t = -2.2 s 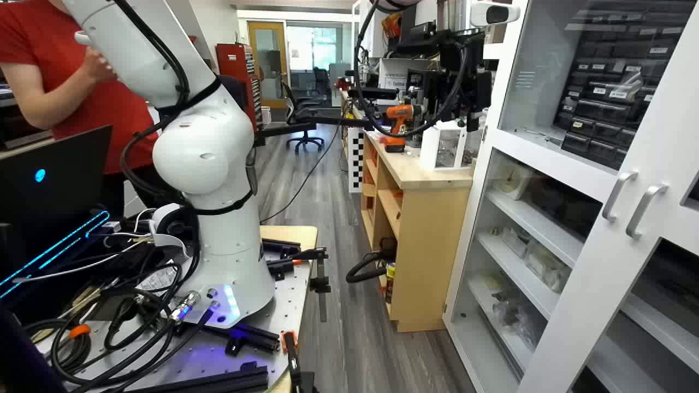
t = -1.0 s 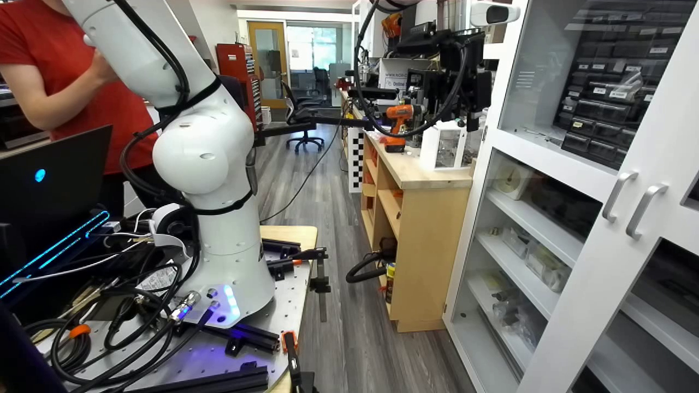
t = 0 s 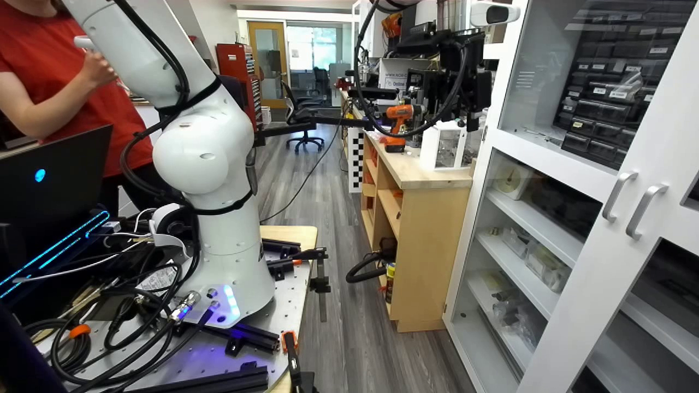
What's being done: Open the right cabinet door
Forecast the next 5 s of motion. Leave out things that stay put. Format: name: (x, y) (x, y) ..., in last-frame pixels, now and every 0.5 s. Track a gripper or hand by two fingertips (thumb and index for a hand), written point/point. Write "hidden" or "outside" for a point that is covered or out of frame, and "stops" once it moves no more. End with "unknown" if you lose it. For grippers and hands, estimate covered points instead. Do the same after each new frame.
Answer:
human hand holding controller: (96, 52)/(109, 62) (105, 57)/(119, 68) (121, 71)/(136, 81) (133, 77)/(148, 85) (132, 62)/(146, 69) (131, 47)/(145, 53) (136, 45)/(148, 51) (144, 54)/(156, 61) (151, 64)/(162, 72) (159, 75)/(171, 81) (166, 83)/(179, 86)
gripper: (473, 130)/(448, 122) (473, 131)/(448, 123) (482, 137)/(457, 127) (512, 144)/(484, 133) (550, 150)/(517, 139) (570, 153)/(535, 142) (570, 153)/(535, 142) (591, 157)/(554, 145) (612, 167)/(573, 153) (630, 177)/(588, 162) (652, 189)/(605, 173)

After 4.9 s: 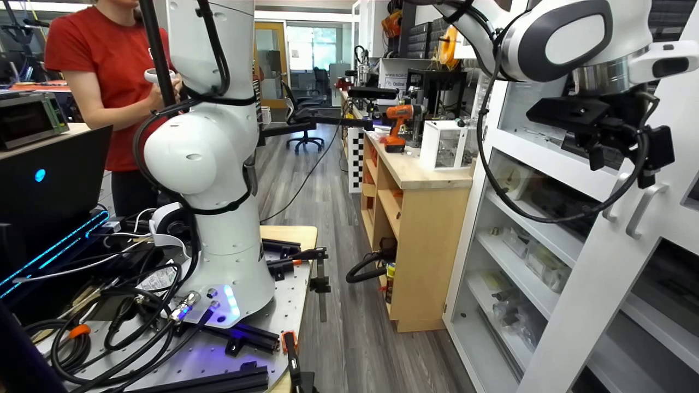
white glass-paneled cabinet door: (649, 282) (649, 282) (649, 282) (649, 282) (649, 282) (649, 282) (646, 278) (643, 274) (639, 269) (634, 262) (629, 255)
human hand holding controller: (165, 82)/(178, 85) (169, 85)/(183, 88) (174, 85)/(189, 90) (175, 86)/(190, 91) (171, 86)/(186, 91) (165, 85)/(179, 89) (147, 83)/(161, 87) (126, 81)/(140, 85) (109, 82)/(124, 86) (98, 87)/(115, 90) (86, 92)/(104, 94)
gripper: (646, 185)/(600, 170) (664, 200)/(614, 183) (669, 207)/(618, 189) (671, 211)/(624, 194) (660, 210)/(638, 202) (653, 207)/(644, 204) (652, 207)/(643, 204) (641, 209)/(632, 205) (620, 212)/(611, 208) (603, 216)/(594, 213) (591, 220)/(582, 217)

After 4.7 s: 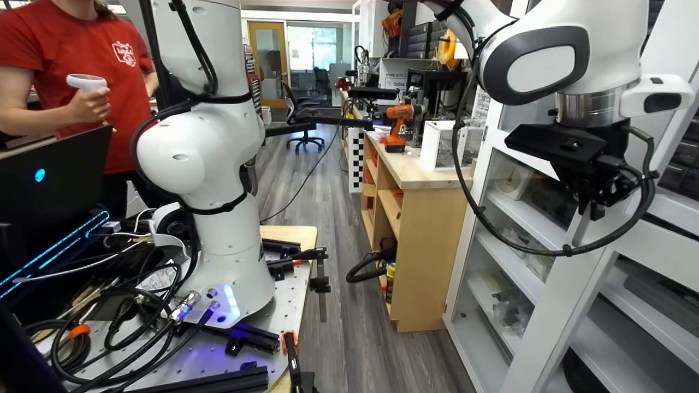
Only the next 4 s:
white glass-paneled cabinet door: (631, 259) (626, 253) (621, 248) (617, 244) stops
human hand holding controller: (93, 90)/(110, 92) (81, 94)/(98, 97) (73, 92)/(91, 96) (71, 89)/(89, 93) (81, 81)/(101, 85) (94, 74)/(117, 79) (96, 69)/(120, 76) (97, 63)/(122, 72) (98, 60)/(123, 70)
gripper: (597, 218)/(589, 214) (585, 223)/(576, 219) (571, 230)/(562, 226) (561, 236)/(553, 232) (574, 253)/(545, 238) (597, 257)/(543, 231) (557, 250)/(510, 225) stops

